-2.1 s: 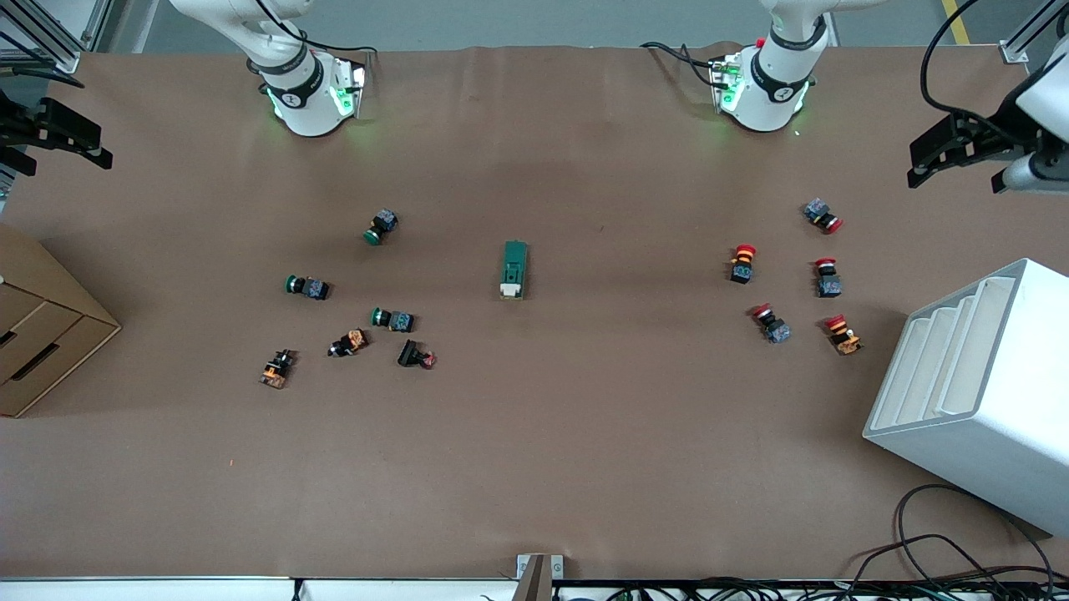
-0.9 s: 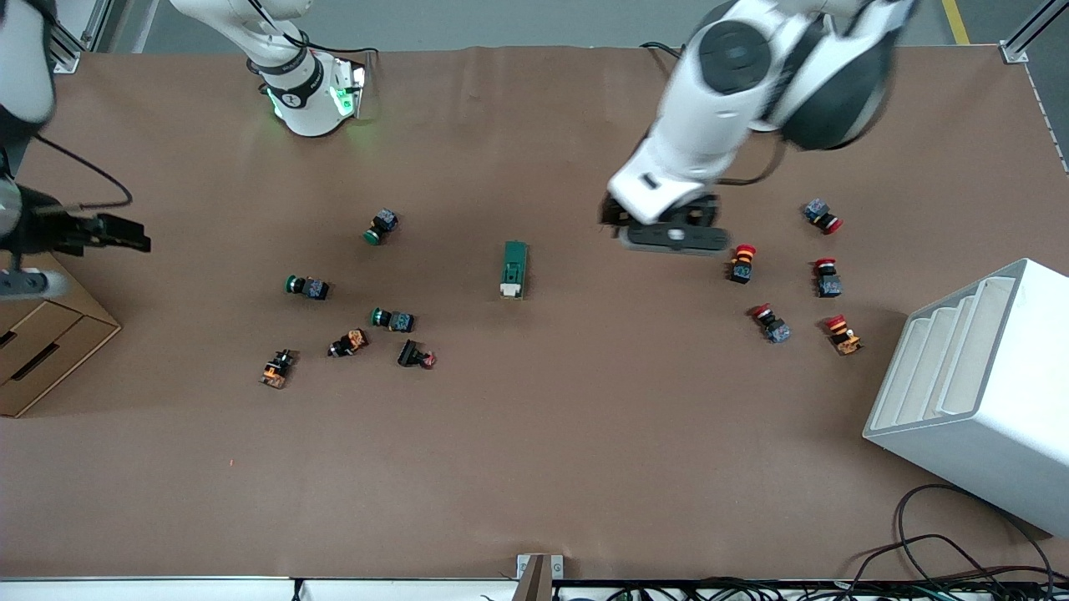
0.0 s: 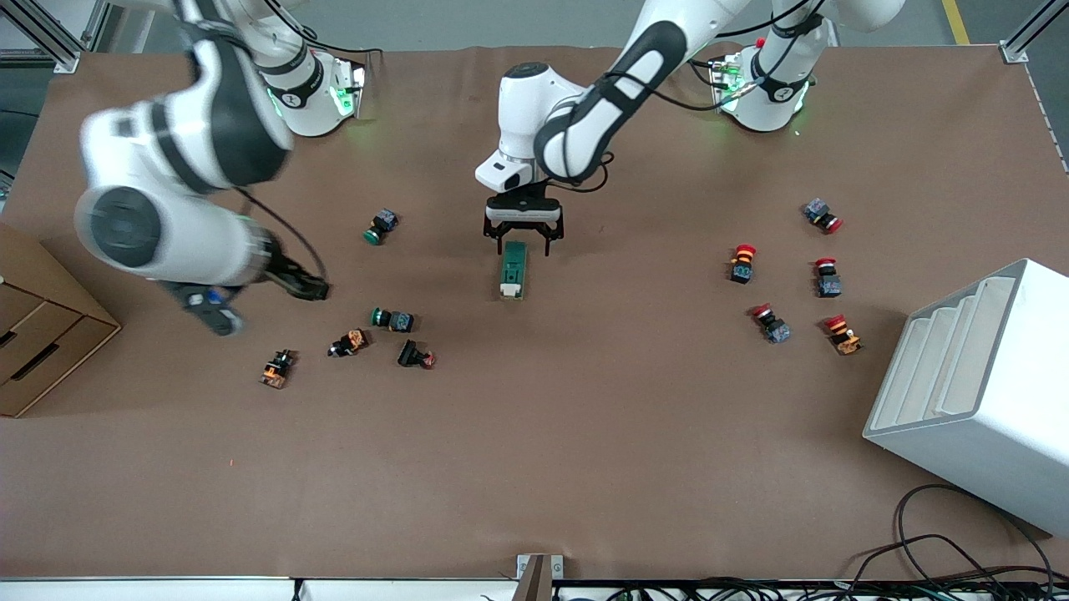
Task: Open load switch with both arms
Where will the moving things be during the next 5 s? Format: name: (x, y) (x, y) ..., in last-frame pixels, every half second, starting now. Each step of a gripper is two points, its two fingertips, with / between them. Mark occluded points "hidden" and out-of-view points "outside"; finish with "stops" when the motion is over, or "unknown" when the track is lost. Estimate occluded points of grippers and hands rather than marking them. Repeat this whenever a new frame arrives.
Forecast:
robot's right gripper: (271, 245)/(314, 281) (413, 259)/(428, 306) (469, 278)/(471, 324) (501, 267)/(503, 311) (503, 249)/(505, 291) (507, 239)/(511, 282) (509, 231)/(514, 273) (508, 222)/(514, 264) (511, 217)/(517, 258) (511, 217)/(517, 257) (472, 251)/(489, 293)

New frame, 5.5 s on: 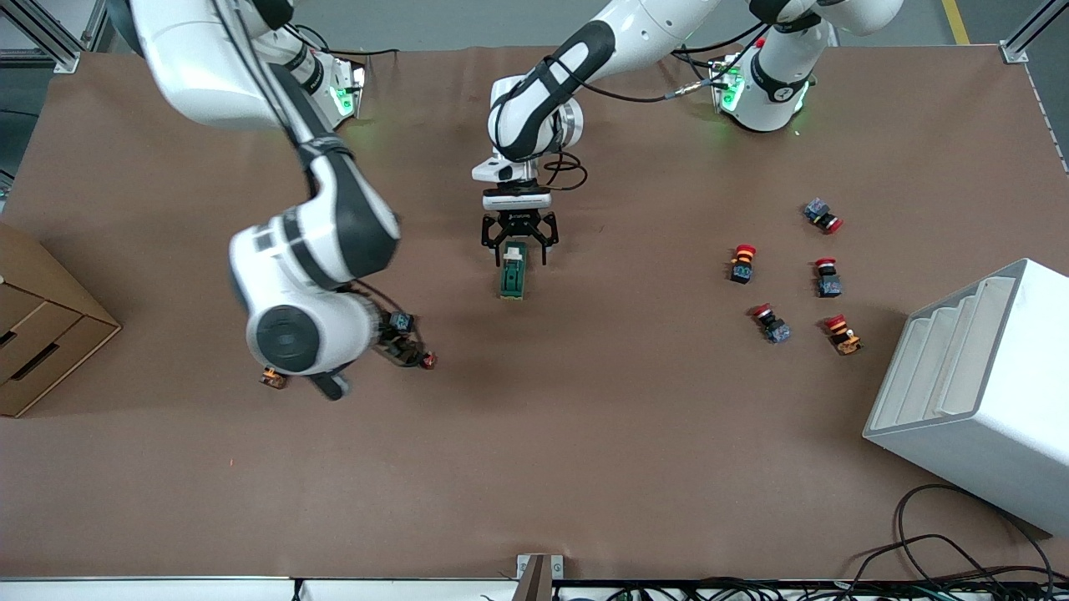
robot's left gripper: (500, 266)/(542, 264) (502, 269)/(544, 267) (499, 273)/(542, 270) (498, 279)/(543, 275) (508, 289)/(555, 284) (514, 286)/(562, 280) (525, 288)/(578, 282) (569, 299)/(628, 294) (708, 302)/(777, 303) (804, 257)/(881, 264) (914, 203)/(993, 207)
robot's right gripper: (366, 299)/(403, 336) (199, 319)/(255, 331) (65, 298)/(129, 296) (43, 275)/(109, 274) (31, 236)/(100, 233) (63, 227)/(131, 222) (52, 185)/(123, 180) (36, 158)/(110, 154) (40, 160)/(113, 155) (47, 156)/(120, 152) (48, 155)/(121, 151)

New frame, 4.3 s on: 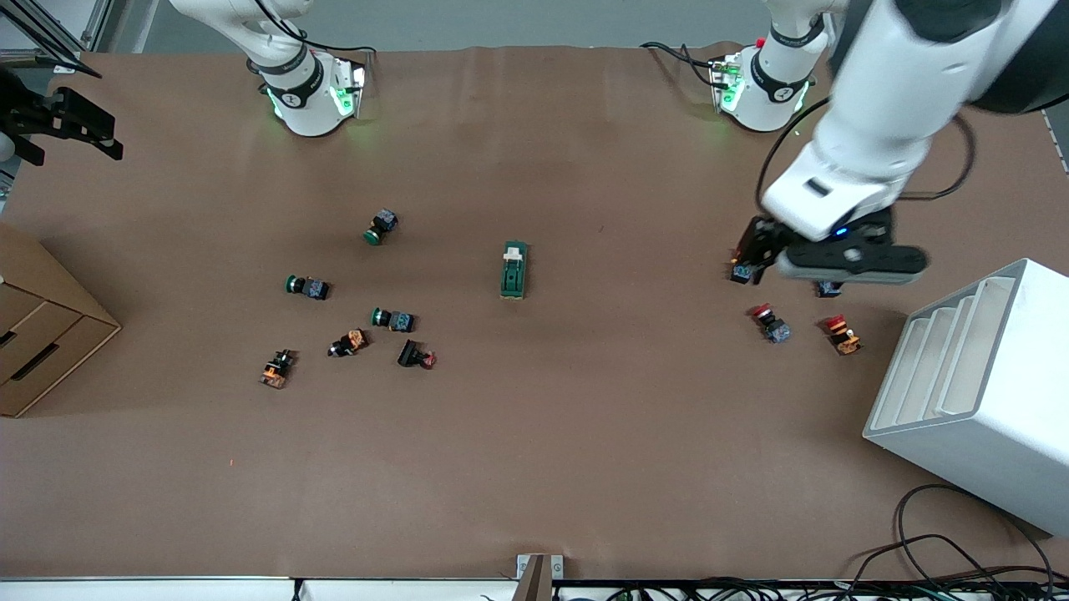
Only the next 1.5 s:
robot's left gripper: (760, 279)/(833, 284) (885, 222)/(963, 230) (933, 175)/(1013, 177) (915, 166)/(992, 169)

